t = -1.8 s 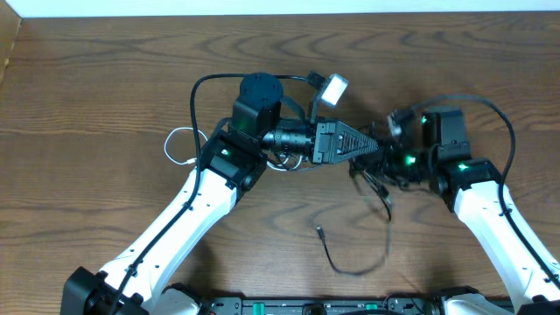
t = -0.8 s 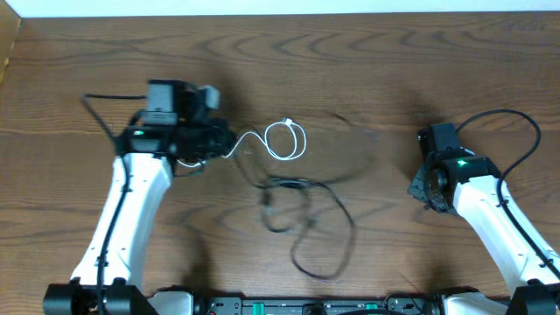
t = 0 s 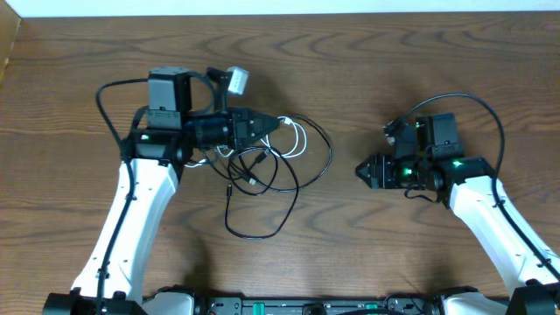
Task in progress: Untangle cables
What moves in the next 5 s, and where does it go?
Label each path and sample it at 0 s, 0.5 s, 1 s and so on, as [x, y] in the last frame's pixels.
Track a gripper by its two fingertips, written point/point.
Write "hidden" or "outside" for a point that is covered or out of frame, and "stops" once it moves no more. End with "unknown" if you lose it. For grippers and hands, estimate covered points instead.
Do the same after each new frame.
long black USB cable: [277, 158] [277, 158] [277, 158] [277, 158] [282, 143] [285, 139] [285, 139] [301, 129] [320, 116] [345, 129] [371, 155]
short black USB cable: [259, 187] [259, 187] [259, 187] [259, 187] [259, 189] [258, 193] [257, 194] [266, 194] [277, 193] [285, 194] [290, 197]
white cable: [255, 143] [255, 142] [255, 142] [255, 142] [255, 142] [255, 142] [255, 142] [261, 141] [268, 140] [270, 137] [269, 133]
robot's left gripper: [278, 122]/[279, 122] [234, 141]/[246, 139] [198, 143]/[215, 140] [211, 153]/[213, 153] [267, 97]/[268, 98] [276, 109]/[277, 110] [278, 111]/[279, 112] [275, 115]/[276, 115] [257, 128]/[258, 128] [255, 132]/[261, 131] [257, 139]/[269, 137]
robot's right gripper: [357, 171]/[377, 171] [358, 172]/[379, 171] [359, 174]/[380, 173] [359, 175]/[381, 174] [359, 174]/[380, 173] [355, 167]/[378, 165] [329, 166]/[352, 157] [335, 162]/[335, 162] [372, 91]/[372, 91] [386, 105]/[386, 105] [426, 152]/[426, 152]

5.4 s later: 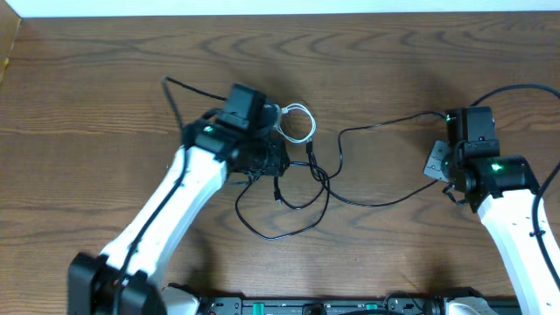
long black USB cable: [383, 159] [391, 161] [391, 161] [391, 161] [401, 161] [449, 156] [488, 124] [524, 146] [553, 206] [535, 182] [518, 158]
short black USB cable: [290, 197] [296, 197] [296, 197] [295, 197] [289, 196] [271, 192] [271, 192] [273, 193] stops
robot's left gripper: [274, 161]/[288, 162] [281, 173]/[294, 173] [283, 175]/[300, 178] [281, 174]/[300, 178] [280, 176]/[282, 177] [242, 173]/[243, 173] [258, 175]/[259, 175] [261, 176]/[262, 176] stops
robot's right gripper: [447, 161]/[447, 161] [463, 167]/[463, 167] [462, 168]/[462, 168] [461, 168]/[461, 168] [464, 168]/[464, 168] [541, 180]/[541, 180] [553, 141]/[553, 141] outside outside [551, 97]/[553, 99] [515, 113]/[535, 135]

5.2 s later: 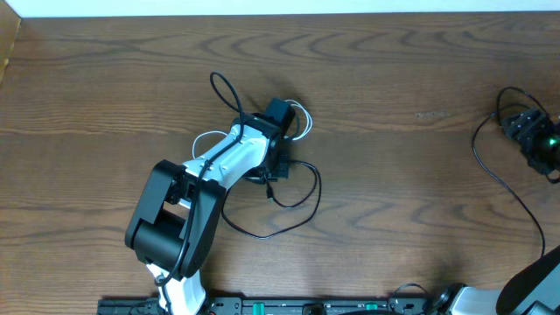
long black USB cable: [512, 151] [512, 151] [503, 152] [493, 153] [485, 155] [482, 153] [480, 151] [490, 122] [508, 98] [513, 121] [514, 125]
short black USB cable: [277, 195] [287, 186] stops
robot's left gripper: [270, 176]/[271, 177] [289, 157]/[290, 157] [290, 155]/[291, 155] [289, 157]/[290, 158] stops
robot's right gripper: [506, 120]/[525, 143] [496, 124]/[512, 140] [487, 120]/[502, 131] [471, 110]/[471, 110] [466, 96]/[469, 100] [456, 101]/[467, 111] [442, 108]/[442, 108] [524, 26]/[524, 26] [538, 102]/[538, 102] [528, 143]/[542, 166] [491, 176]/[517, 215]

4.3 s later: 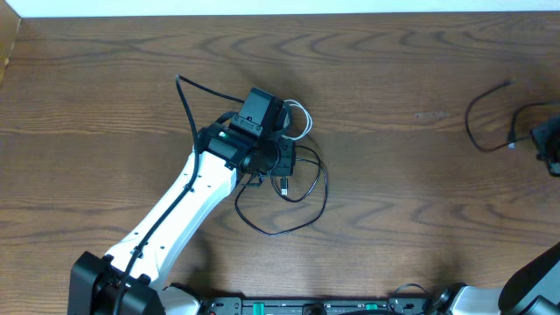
long black USB cable: [513, 120] [513, 124] [514, 127] [514, 131] [514, 131] [514, 131] [514, 131] [514, 132] [512, 135] [497, 132] [511, 143]
robot's right gripper: [542, 128]/[550, 143] [498, 173]/[523, 211] [494, 143]/[502, 153] [539, 138]/[546, 146] [518, 201]/[525, 210] [503, 177]/[517, 198] [544, 176]/[554, 199] outside [554, 190]/[554, 197] [545, 165]/[545, 165] outside

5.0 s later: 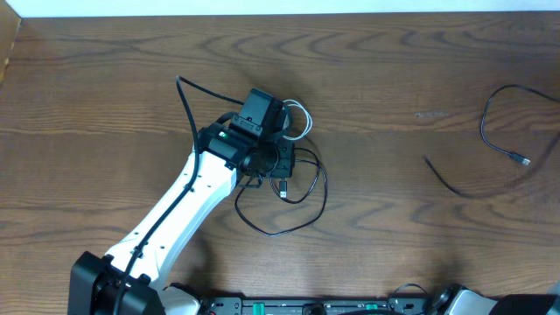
long black USB cable: [511, 143] [524, 170] [528, 175] [528, 175] [528, 175] hidden hidden [516, 127] [537, 141] [546, 149] [538, 150]
robot's right gripper: outside outside outside outside outside outside outside [537, 101]/[537, 101] outside outside [528, 66]/outside

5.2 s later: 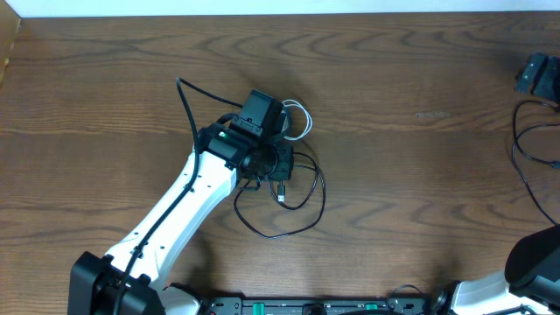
short black USB cable: [285, 192] [295, 183] [312, 174] [324, 166] [316, 164] [314, 164] [311, 167] [304, 174] [304, 170] [331, 155] [364, 156]
robot's left gripper: [285, 168]/[286, 168] [292, 160]/[294, 160] [339, 143]/[340, 143] [319, 125]/[320, 126] [311, 132]/[312, 132] [310, 133]/[312, 133] [310, 134]/[311, 134] [295, 136]/[297, 136] [280, 136]/[282, 136] [271, 157]/[273, 158] [260, 182]/[262, 182]
robot's right gripper: [522, 74]/outside [506, 95]/[552, 115] [451, 98]/[488, 111] [388, 145]/[419, 143] [338, 162]/[361, 147] [332, 162]/[352, 150] [332, 171]/[342, 165] [333, 179]/[333, 179] [320, 171]/[320, 171] [368, 123]/[368, 123] [437, 131]/[437, 131]

